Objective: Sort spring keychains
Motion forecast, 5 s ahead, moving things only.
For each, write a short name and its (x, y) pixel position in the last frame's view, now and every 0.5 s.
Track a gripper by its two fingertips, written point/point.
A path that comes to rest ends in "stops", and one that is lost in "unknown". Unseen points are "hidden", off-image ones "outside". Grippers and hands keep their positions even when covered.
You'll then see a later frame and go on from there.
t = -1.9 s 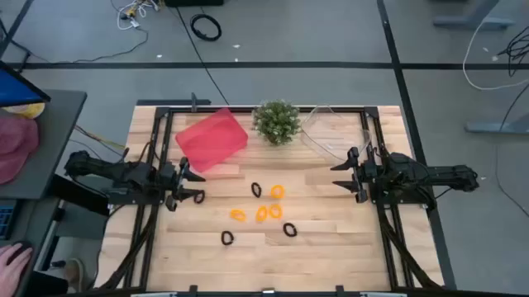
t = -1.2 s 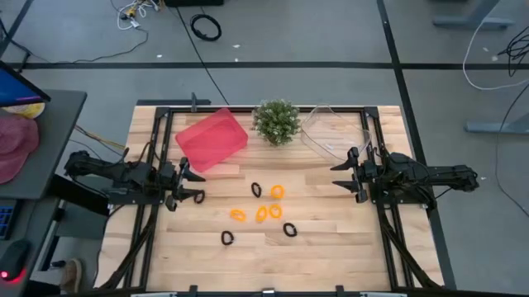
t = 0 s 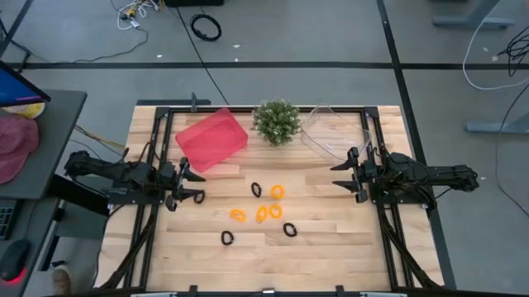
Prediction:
robot's right gripper: (332, 182)/(330, 170) (332, 182)/(330, 170) (332, 182)/(330, 170) (332, 182)/(330, 170) (332, 182)/(330, 170) (332, 182)/(330, 170) (333, 175)/(333, 162) (362, 158)/(362, 143) (368, 155)/(370, 141) (407, 146)/(409, 131) (418, 146)/(418, 131)

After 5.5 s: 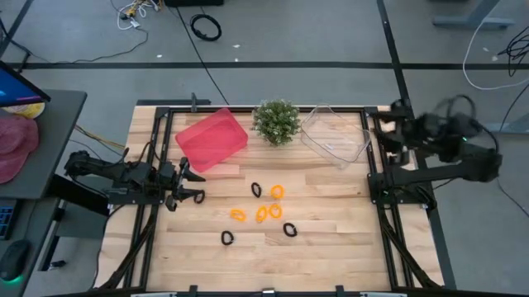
robot's right gripper: (367, 129)/(368, 113) (323, 133)/(324, 118) (300, 151)/(301, 137) (284, 168)/(284, 155) (277, 176)/(275, 165) (270, 182)/(267, 171) (254, 179)/(255, 168) (272, 183)/(272, 172) (276, 186)/(275, 175) (276, 187)/(274, 176) (275, 191)/(274, 181)

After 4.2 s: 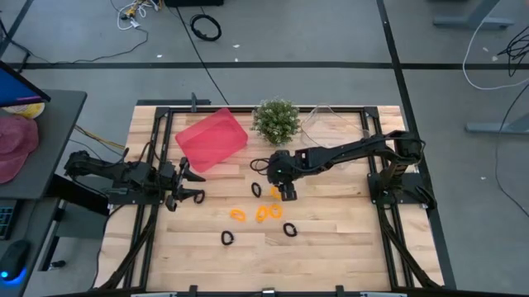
orange spring keychain: (278, 191) (276, 192) (275, 192) hidden hidden hidden hidden (335, 113) (335, 114) hidden hidden
robot's right gripper: (276, 186)/(274, 175) (277, 185)/(276, 174) (277, 190)/(276, 180) (282, 186)/(282, 185) (284, 162)/(284, 162) (316, 124)/(316, 123) (332, 115)/(332, 115) (340, 113)/(341, 113) (339, 114)/(342, 113) (337, 115)/(344, 113) (334, 117)/(342, 114)

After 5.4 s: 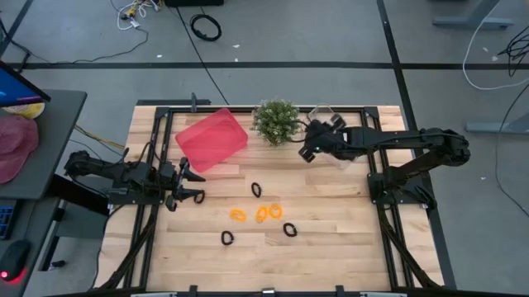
robot's right gripper: (307, 135)/(313, 129) (290, 169)/(292, 162) (286, 190)/(285, 181) (281, 202)/(280, 193) (278, 212)/(276, 204) (278, 222)/(276, 215) (279, 224)/(277, 217) (279, 223)/(278, 217) (280, 220)/(280, 219) (283, 219)/(283, 219) (287, 208)/(287, 207)

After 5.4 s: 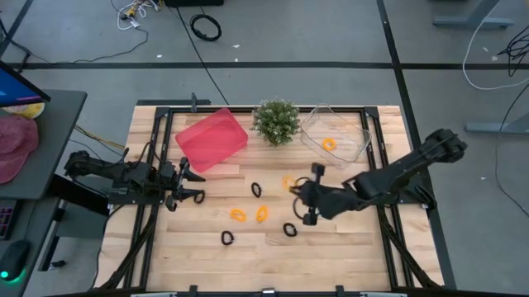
orange spring keychain: (289, 183) (307, 162) (314, 148) (319, 130) (322, 113) (322, 101) (330, 92) (331, 92) (344, 132) stops
robot's right gripper: (291, 190)/(291, 189) (308, 165)/(309, 164) (311, 156)/(311, 155) (315, 135)/(316, 134) (317, 118)/(318, 117) (317, 106)/(318, 106) (324, 97)/(325, 97) (326, 96)/(328, 95) (322, 101)/(331, 96) (321, 101)/(332, 95) (312, 111)/(322, 104)

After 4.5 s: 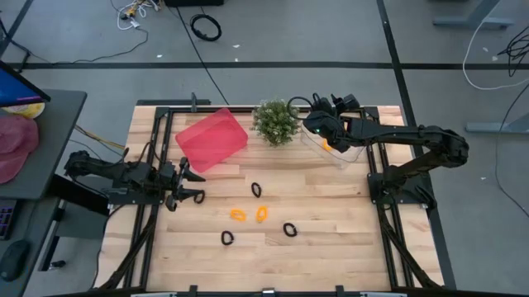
orange spring keychain: (262, 214) (262, 214) (262, 214) (262, 214) (262, 214) (262, 214) (261, 213) (260, 213) hidden hidden (288, 173)
robot's right gripper: (321, 101)/(332, 95) (312, 111)/(322, 104) (298, 134)/(307, 125) (278, 186)/(277, 173) (265, 201)/(263, 189) (266, 214)/(263, 202) (264, 220)/(262, 209) (265, 221)/(263, 211) (267, 216)/(266, 212) (270, 211)/(270, 210) (280, 185)/(280, 184)

